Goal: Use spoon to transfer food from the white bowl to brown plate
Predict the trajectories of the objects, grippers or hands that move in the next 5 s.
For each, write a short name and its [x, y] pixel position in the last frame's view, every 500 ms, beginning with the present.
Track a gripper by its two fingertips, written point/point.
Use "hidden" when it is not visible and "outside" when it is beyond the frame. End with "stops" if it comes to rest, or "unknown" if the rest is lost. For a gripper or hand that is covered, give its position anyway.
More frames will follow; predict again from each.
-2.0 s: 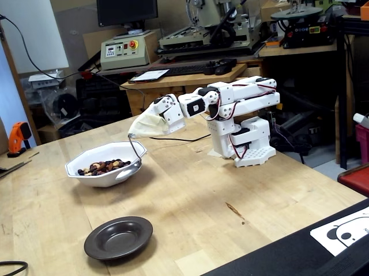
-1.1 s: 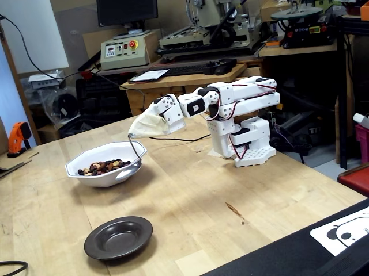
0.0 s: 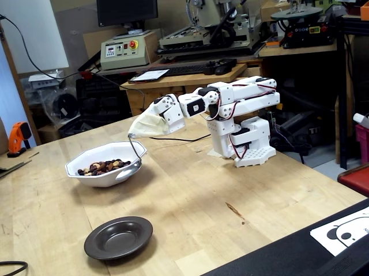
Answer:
bent metal spoon: [132, 163] [132, 163] [132, 163] [132, 163] [132, 163] [132, 163] [131, 160] [121, 144] [105, 125] [98, 123] [97, 113]
white taped gripper: [129, 136]/[130, 133] [129, 136]/[130, 133] [129, 136]/[130, 133] [129, 136]/[130, 133] [129, 136]/[130, 133] [129, 136]/[130, 133] [128, 133]/[128, 130] [120, 117]/[120, 113] [105, 98]/[105, 94] [96, 95]/[96, 91] [95, 88]/[96, 84]

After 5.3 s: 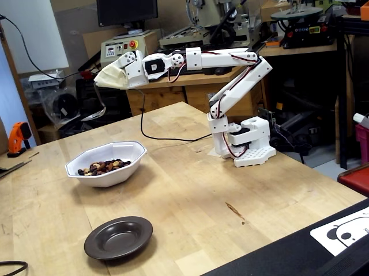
bent metal spoon: [97, 107] [102, 118] [108, 129] [115, 138] [116, 143] [116, 143] [116, 148] [114, 155] [107, 155] stops
white taped gripper: [95, 84]/[95, 80] [99, 95]/[100, 91] [105, 108]/[105, 104] [112, 122]/[112, 118] [115, 131]/[115, 128] [115, 133]/[115, 130] [114, 138]/[114, 135] [110, 146]/[109, 142] [104, 145]/[103, 142] [101, 143]/[100, 140] [103, 146]/[102, 142]

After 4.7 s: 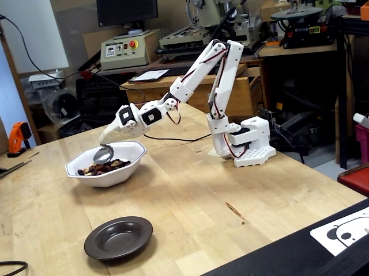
bent metal spoon: [104, 154] [108, 156] [108, 153] [108, 150] [118, 156] [117, 166] [116, 167] [116, 168] [105, 167] [101, 164] [99, 160]
portion of nuts and dried fruit: [107, 168] [107, 168] [107, 168] [107, 168] [107, 168] [107, 168] [106, 169] [106, 170] [100, 170] [98, 169] [95, 167]
dark dried berry: hidden hidden hidden hidden hidden hidden hidden hidden [96, 181] [89, 212] [89, 212]
dark dried berry: hidden hidden hidden hidden hidden hidden hidden hidden [104, 176] [121, 204] [121, 204]
white taped gripper: [101, 143]/[100, 140] [104, 147]/[103, 144] [105, 145]/[104, 141] [106, 142]/[105, 139] [119, 152]/[118, 149] [118, 161]/[117, 158] [116, 159]/[116, 155] [116, 158]/[115, 154] [101, 150]/[101, 146] [97, 145]/[97, 142] [96, 140]/[96, 136]

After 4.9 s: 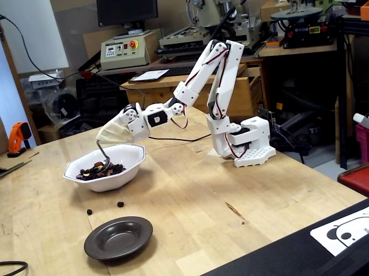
bent metal spoon: [100, 162] [95, 155] [88, 144] [83, 135] [98, 157] [118, 166] [130, 172] [134, 182] [133, 187] [138, 200] [136, 208]
portion of nuts and dried fruit: [96, 168] [91, 161] [84, 150] [79, 142] [94, 165] [115, 175] [127, 182] [131, 191] [132, 196] [132, 217] [129, 234]
white taped gripper: [97, 141]/[97, 138] [93, 133]/[93, 130] [90, 123]/[91, 119] [91, 111]/[92, 107] [102, 130]/[102, 126] [123, 136]/[123, 132] [136, 140]/[136, 136] [138, 150]/[138, 146] [138, 157]/[138, 153] [142, 172]/[141, 168] [142, 181]/[140, 177]

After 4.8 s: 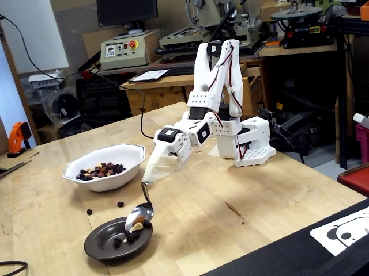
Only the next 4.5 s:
bent metal spoon: [141, 210] [128, 204] [115, 198] [103, 192] [89, 160] [100, 166] [111, 149] [118, 130] [119, 138] [115, 138]
portion of nuts and dried fruit: [132, 232] [125, 238] [122, 241] stops
white taped gripper: [145, 182]/[144, 179] [137, 178]/[135, 175] [127, 175]/[126, 171] [116, 171]/[115, 168] [97, 135]/[97, 131] [102, 141]/[102, 137] [111, 122]/[112, 118] [119, 103]/[119, 99] [119, 115]/[119, 111] [120, 116]/[120, 112]

